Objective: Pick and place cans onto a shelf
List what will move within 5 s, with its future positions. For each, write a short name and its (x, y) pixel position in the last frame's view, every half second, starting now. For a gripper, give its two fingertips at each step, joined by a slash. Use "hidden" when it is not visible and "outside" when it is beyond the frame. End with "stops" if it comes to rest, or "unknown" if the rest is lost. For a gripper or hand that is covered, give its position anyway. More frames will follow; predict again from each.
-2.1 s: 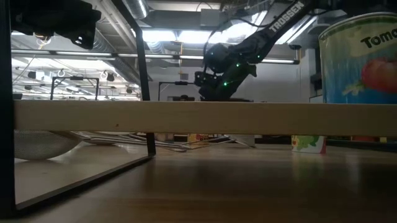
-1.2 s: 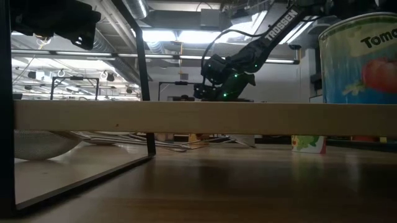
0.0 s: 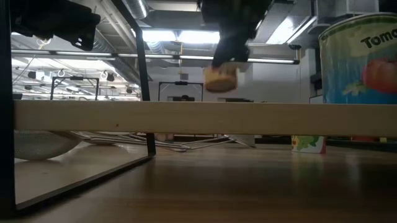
yellow pineapple can: (220, 78) (260, 47) (308, 43) (321, 46) (330, 40) (319, 41) (292, 21) (269, 6) (292, 34) (308, 63) (313, 74)
robot's left gripper: (96, 19)/(89, 15) (96, 19)/(89, 15) (96, 19)/(89, 15) (96, 19)/(89, 15) (96, 22)/(89, 18) (94, 31)/(87, 27) stops
robot's right gripper: (211, 64)/(211, 65) (242, 22)/(242, 23) (276, 21)/(276, 23) (297, 40)/(297, 41) (302, 15)/(302, 18) (287, 24)/(286, 27) outside/(270, 3) outside (275, 24)/(273, 28) (286, 21)/(280, 33) (287, 21)/(280, 34)

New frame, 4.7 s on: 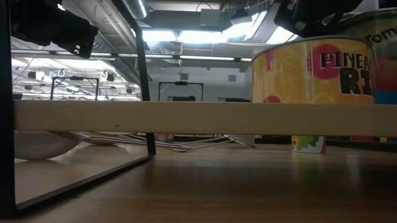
robot's left gripper: (94, 31)/(87, 28) (94, 31)/(87, 28) (94, 31)/(87, 28) (100, 3)/outside outside (188, 7)/(188, 3) (197, 35)/(198, 32) stops
robot's right gripper: (287, 22)/(280, 35) outside outside (312, 25)/(309, 26) (324, 76)/(322, 76) (323, 87)/(320, 87) (313, 89)/(311, 89) (303, 95)/(301, 95) (306, 107)/(304, 107) (305, 112)/(303, 111) (283, 83)/(283, 83)

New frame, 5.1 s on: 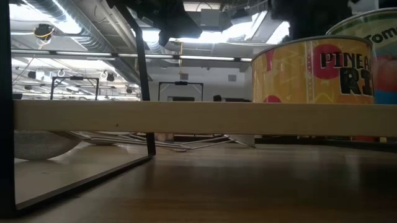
white can with green grapes: hidden hidden (275, 73) (280, 67) (281, 69) (282, 74) stops
robot's left gripper: (198, 34)/(199, 30) (198, 34)/(199, 31) (198, 34)/(199, 31) (198, 34)/(199, 31) (198, 34)/(199, 31) (198, 34)/(199, 31) (198, 34)/(199, 31) (188, 51)/(190, 48) (174, 68)/(177, 66) (173, 97)/(177, 96) (170, 108)/(174, 109)
robot's right gripper: (276, 66)/(275, 66) (263, 20)/(262, 21) (269, 48)/(268, 49) (284, 40)/(282, 42) (285, 39)/(281, 43) (287, 36)/(277, 45) outside/(286, 11) outside/(294, 6) (297, 44)/(293, 49) (297, 51)/(292, 57) (296, 51)/(291, 56)

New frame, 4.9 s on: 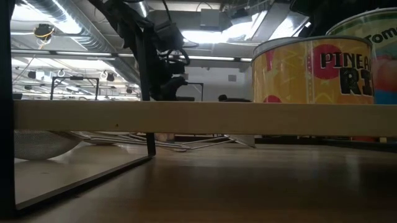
blue peach can: (164, 127) (164, 127) (164, 127) (179, 89) (179, 67) (179, 44) (179, 28) (177, 33) (167, 35) (160, 36) (159, 37)
robot's left gripper: (170, 107)/(174, 109) (170, 108)/(172, 109) (171, 106)/(171, 106) (182, 70)/(182, 69) outside outside outside outside outside outside outside

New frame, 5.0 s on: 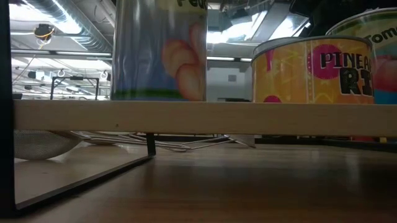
blue peach can: (159, 37) (159, 37) (176, 38) (171, 33) (162, 32) stops

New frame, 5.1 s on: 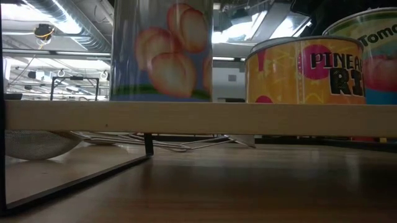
green can: hidden hidden hidden hidden (26, 51) hidden (194, 42) (194, 53) (191, 67) (190, 74) (192, 76)
robot's left gripper: outside outside outside outside outside (107, 14)/(107, 14) (177, 8)/(177, 8) (178, 14)/(178, 14) (161, 11)/(161, 11) (159, 28)/(159, 28) (160, 37)/(160, 37)

